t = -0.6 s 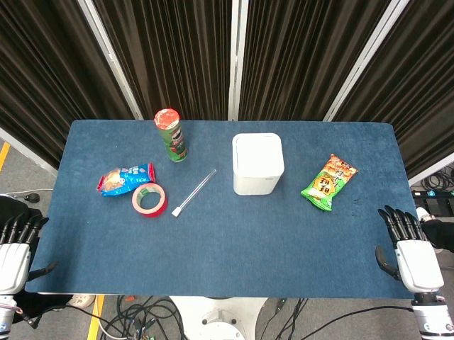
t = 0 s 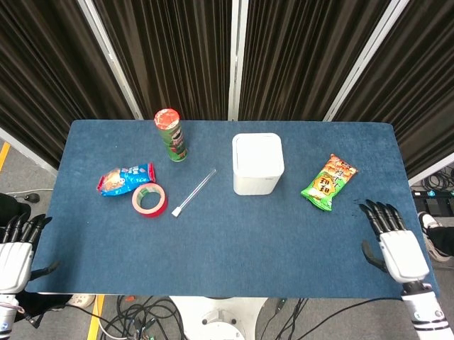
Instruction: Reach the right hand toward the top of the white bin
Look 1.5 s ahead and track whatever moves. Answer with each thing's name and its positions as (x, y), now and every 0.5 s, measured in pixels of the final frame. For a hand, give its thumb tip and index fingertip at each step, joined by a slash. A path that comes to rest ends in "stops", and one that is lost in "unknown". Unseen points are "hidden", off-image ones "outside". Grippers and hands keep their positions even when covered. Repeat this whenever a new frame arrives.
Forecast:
right robot hand: (364, 241)/(360, 205) (305, 200)/(292, 167) (279, 186)/(265, 162) (273, 184)/(259, 163)

